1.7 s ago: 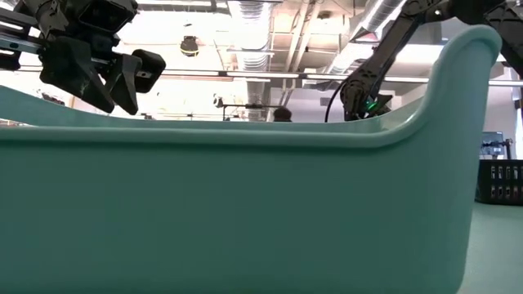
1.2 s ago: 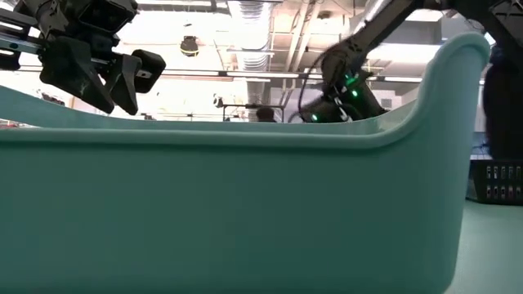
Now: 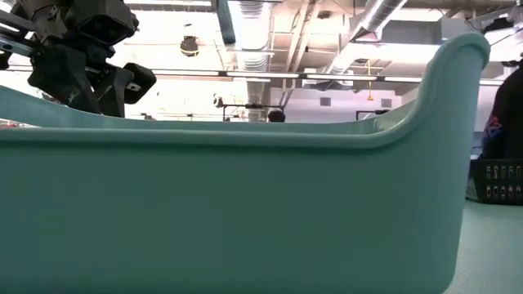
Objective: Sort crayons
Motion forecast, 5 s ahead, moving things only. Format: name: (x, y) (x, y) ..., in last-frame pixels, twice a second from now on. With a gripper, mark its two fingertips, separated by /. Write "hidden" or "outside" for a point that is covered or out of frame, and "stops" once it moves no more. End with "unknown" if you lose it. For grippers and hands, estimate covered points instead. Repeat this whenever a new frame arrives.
teal plastic bin: (235, 194) (235, 194) (235, 194) (235, 194) (235, 194) (235, 194) (235, 194) (235, 194) (235, 194) (242, 180) (253, 189)
teal crayon: (224, 11) (252, 53) hidden hidden hidden hidden hidden hidden hidden hidden hidden
robot's left gripper: (121, 124)/(103, 121) (131, 115)/(113, 111) (134, 111)/(117, 106) (143, 115)/(130, 113) (195, 71)/(188, 70) (242, 110)/(240, 110) (256, 142)/(255, 142) (256, 160)/(254, 159) (267, 147)/(264, 147) (255, 166)/(254, 164) (260, 157)/(259, 155)
robot's right gripper: outside outside (206, 37)/(205, 54) (232, 17)/(232, 47) (327, 37)/(320, 47) outside/(325, 6) outside/(375, 1) outside outside outside (453, 8)/(442, 19)

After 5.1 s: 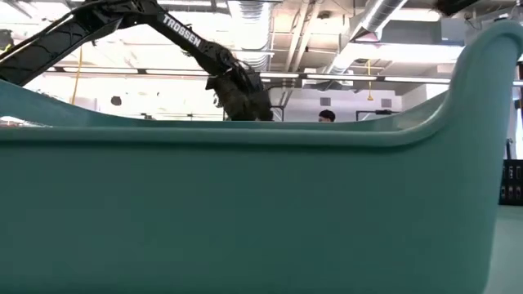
robot's left gripper: (263, 150)/(262, 147) (262, 141)/(259, 137) (263, 110)/(259, 106) (247, 110)/(243, 106) (218, 140)/(214, 136) (195, 155)/(191, 151) (194, 160)/(188, 158) stops
robot's right gripper: (433, 26)/(427, 31) (371, 104)/(374, 92) (358, 149)/(358, 142) (332, 163)/(331, 160) (313, 168)/(311, 166) (312, 178)/(308, 176) (311, 194)/(305, 191) (319, 191)/(312, 188) (320, 187)/(313, 185) (304, 184)/(297, 182) (306, 191)/(300, 189)

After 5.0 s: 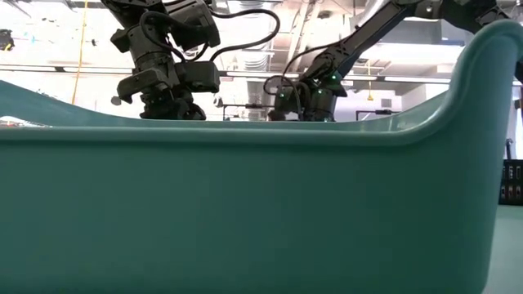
robot's left gripper: (193, 160)/(187, 159) (193, 160)/(187, 158) (193, 160)/(187, 158) (192, 159)/(185, 158) (205, 149)/(196, 149) (203, 149)/(194, 148) (207, 147)/(198, 146) (204, 149)/(195, 148) (204, 146)/(193, 145) (200, 145)/(187, 144) (198, 145)/(186, 144)
robot's right gripper: (306, 191)/(300, 189) (306, 193)/(305, 193) (306, 190)/(305, 190) (319, 144)/(319, 144) (396, 91)/(396, 91) (515, 142)/(514, 142) outside/(521, 164) (498, 139)/(470, 138) (377, 122)/(367, 119) (338, 171)/(332, 168) (325, 191)/(318, 189)

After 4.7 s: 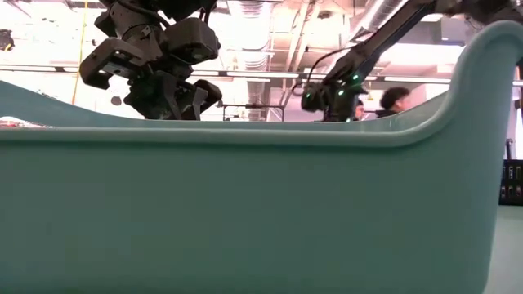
orange crayon: hidden hidden hidden hidden (278, 109) (264, 106) (254, 108) (253, 113) (252, 113) hidden hidden
robot's left gripper: (199, 145)/(187, 144) (195, 147)/(183, 146) (193, 148)/(181, 146) (184, 150)/(171, 149) (177, 156)/(164, 155) (183, 123)/(177, 126) (179, 93)/(171, 91) (177, 97)/(170, 96) stops
robot's right gripper: (332, 184)/(325, 181) (331, 198)/(323, 197) (327, 199)/(326, 199) (336, 182)/(336, 182) (318, 141)/(318, 141) (271, 114)/(271, 114) (271, 134)/(271, 134) (271, 133)/(271, 133) (266, 130)/(266, 130) (272, 162)/(272, 162) (279, 145)/(274, 148)

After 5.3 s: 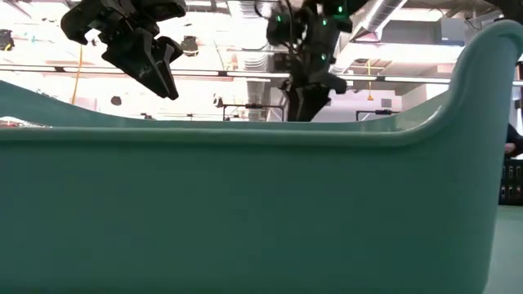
robot's left gripper: (177, 97)/(169, 96) (177, 97)/(169, 96) (177, 97)/(169, 96) (177, 97)/(169, 96) (177, 97)/(169, 96) (177, 97)/(169, 96) (177, 97)/(169, 96) (177, 97)/(169, 96) (180, 96)/(171, 97) (186, 91)/(178, 92) (190, 92)/(183, 93)
robot's right gripper: (297, 138)/(289, 135) (299, 163)/(293, 160) (302, 187)/(294, 184) (297, 190)/(289, 186) (301, 196)/(298, 194) (297, 187)/(297, 187) (296, 176)/(295, 176) (282, 138)/(281, 138) (257, 138)/(257, 138) (258, 153)/(257, 153) (263, 159)/(260, 159)

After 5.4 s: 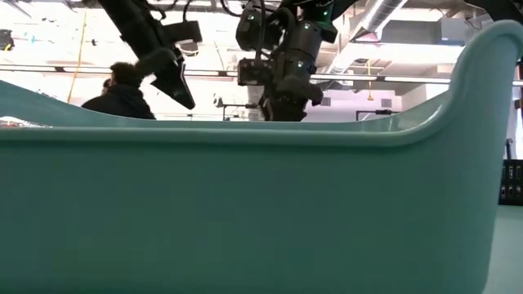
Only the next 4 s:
teal crayon: hidden hidden hidden hidden hidden hidden hidden (214, 87) (200, 53)
robot's left gripper: (196, 105)/(195, 108) (194, 129)/(197, 130) (199, 173)/(205, 175) (197, 173)/(204, 175) (191, 194)/(195, 195) (194, 191)/(194, 191) (213, 142)/(213, 142) (211, 115)/(211, 115) (196, 30)/(196, 30)
robot's right gripper: (266, 159)/(262, 157) (281, 100)/(278, 100) (339, 100)/(333, 101) (363, 106)/(357, 106) (367, 106)/(360, 106) (369, 104)/(362, 104) (370, 105)/(362, 104) stops

